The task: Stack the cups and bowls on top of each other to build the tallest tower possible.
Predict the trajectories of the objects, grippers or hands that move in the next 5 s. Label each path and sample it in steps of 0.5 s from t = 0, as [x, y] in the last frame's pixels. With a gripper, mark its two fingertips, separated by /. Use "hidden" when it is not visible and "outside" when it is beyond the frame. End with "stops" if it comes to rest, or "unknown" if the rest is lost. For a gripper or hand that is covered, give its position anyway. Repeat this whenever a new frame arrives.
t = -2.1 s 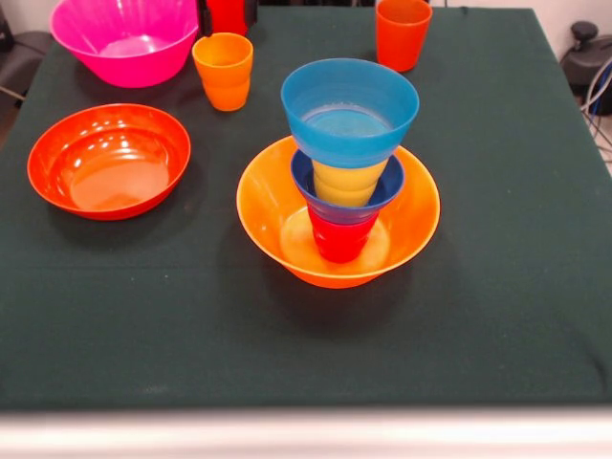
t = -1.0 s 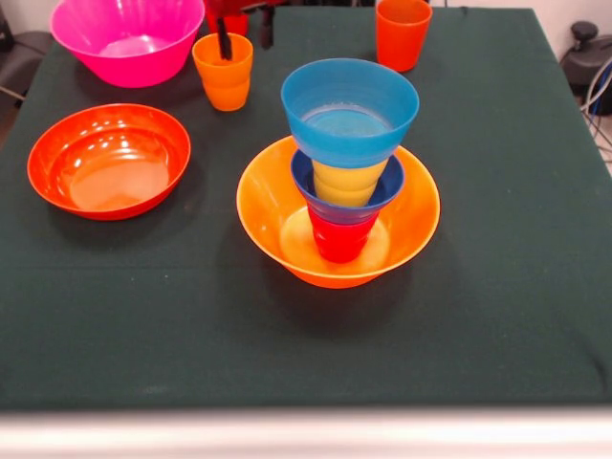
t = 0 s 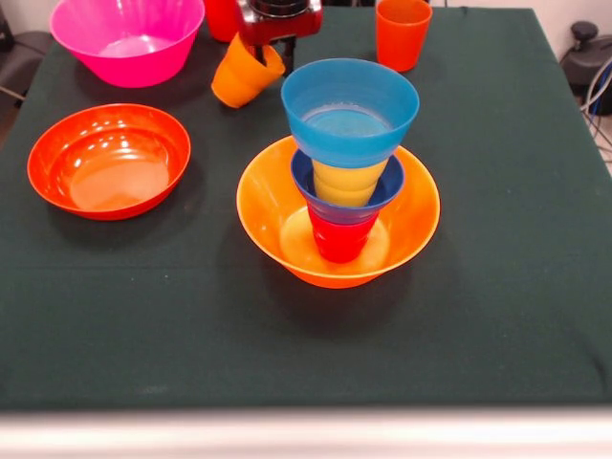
light orange cup: [247, 71] [248, 70] [234, 70] [197, 62] [158, 51] [150, 49] [162, 43] [162, 25] [162, 11] [189, 5] [233, 1]
gripper: [284, 76]/[271, 78] [284, 76]/[272, 79] [274, 68]/[263, 70] [217, 46]/[217, 46] [182, 39]/[182, 39] [183, 39]/[183, 39] [202, 31]/[202, 31] [195, 9]/[195, 9] outside outside outside

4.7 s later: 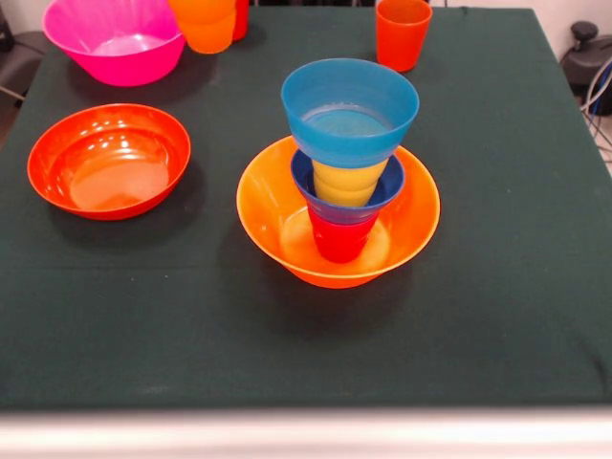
light orange cup: [203, 4] [247, 0] [272, 0] [280, 0] [296, 0] [323, 13] [330, 34] [325, 38] [325, 41] [338, 54] [363, 55]
gripper: outside outside outside outside outside outside [378, 12]/[378, 12] [371, 18]/[371, 18] [372, 19]/[372, 19] [388, 33]/[388, 33] [417, 37]/[417, 37]

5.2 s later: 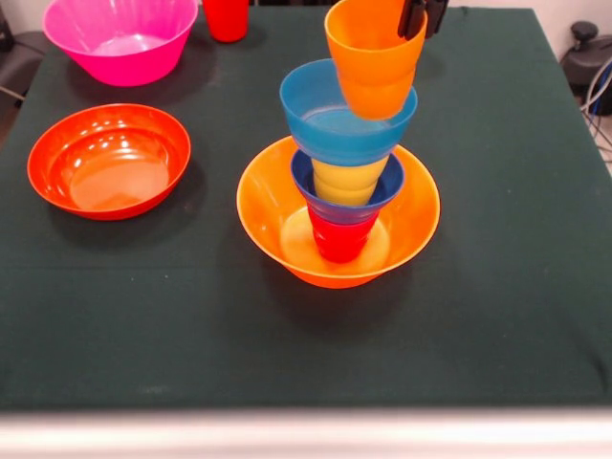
light orange cup: [375, 56] [357, 51] [343, 47] [355, 46] [364, 45] [365, 46] [364, 50] [361, 58] stops
gripper: [422, 35]/[422, 35] [403, 31]/[403, 31] [389, 28]/[389, 28] [404, 26]/[404, 26] [414, 25]/[414, 25] [412, 26]/[412, 26] [410, 30]/[410, 30] [407, 43]/[407, 43] [403, 44]/[403, 44] [401, 44]/[401, 44] [408, 39]/[408, 39]

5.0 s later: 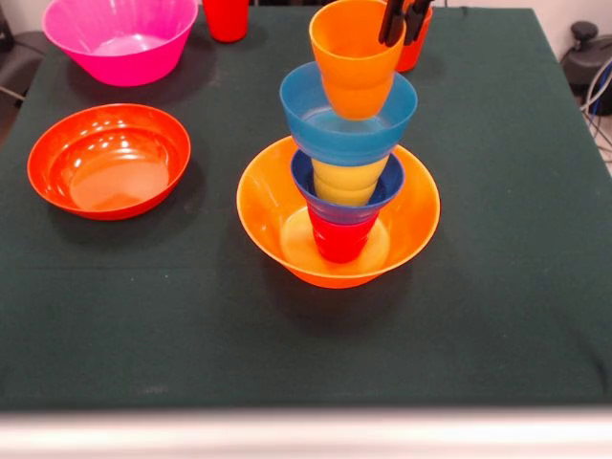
light orange cup: [358, 57] [387, 51] [387, 37] [385, 21] [384, 0] [392, 0] [411, 0] [405, 0] [381, 3] [359, 32] [359, 46]
light blue bowl: [348, 112] [352, 106] [390, 103] [404, 115] [404, 113] [404, 113] [404, 113] [404, 113] [404, 113] [410, 117] [417, 125]
gripper: [403, 42]/[403, 42] [434, 31]/[434, 31] [433, 18]/[433, 18] outside outside outside outside outside outside [400, 16]/[400, 16] [399, 30]/[399, 30]

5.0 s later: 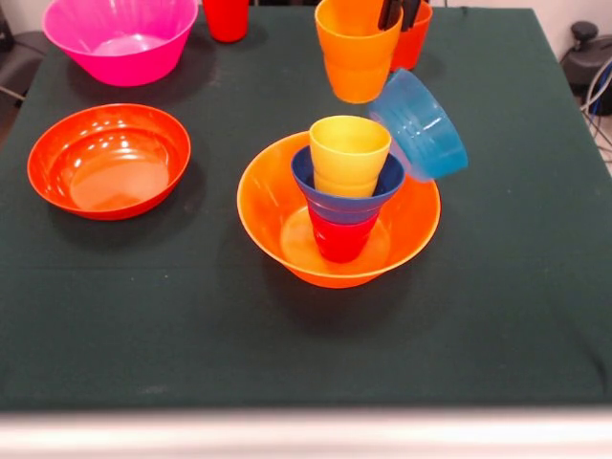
light orange cup: [359, 46] [359, 61] [358, 74] [342, 138] [339, 138] [341, 139] [343, 139] [343, 139] [341, 138] [330, 137] [339, 135]
light blue bowl: [417, 125] [422, 128] [424, 134] [424, 144] [425, 145] [426, 149] [427, 148] [427, 148] [425, 145] [417, 132] [454, 151]
yellow cup: [349, 159] [349, 159] [349, 159] [341, 158] [339, 158] [341, 158] [342, 158] [342, 158] [341, 158] [332, 158] [339, 155]
gripper: [399, 29]/[399, 29] [401, 45]/[401, 45] [400, 60]/[400, 60] [412, 83]/[384, 85] [420, 94]/[377, 96] [425, 102]/[381, 104] [451, 104]/[408, 107] [498, 102]/[457, 106] [483, 103]/[443, 106] [429, 102]/[394, 101] [431, 78]/[402, 75]

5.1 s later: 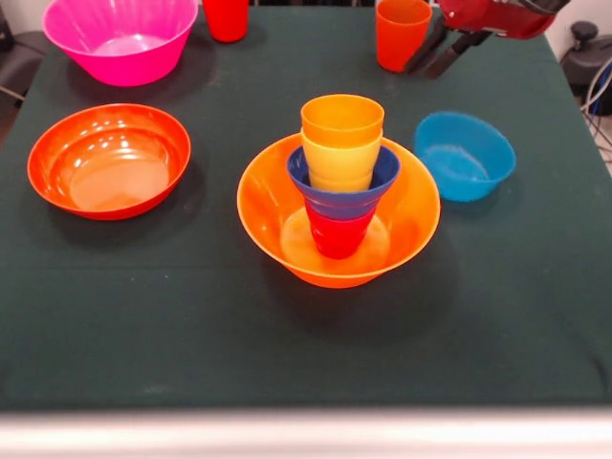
light blue bowl: [464, 156] [438, 156] [444, 157] [444, 157] [444, 157] [444, 157] [444, 157] [444, 157] [444, 157] [444, 160] [447, 175]
gripper: [431, 75]/[418, 74] [435, 75]/[435, 75] [456, 80]/[429, 77] [508, 56]/[469, 54] [565, 21]/[521, 22] [512, 54]/[473, 53] [488, 74]/[453, 72] [486, 85]/[454, 86] [475, 107]/[444, 107] [484, 117]/[452, 119] [501, 134]/[467, 136]

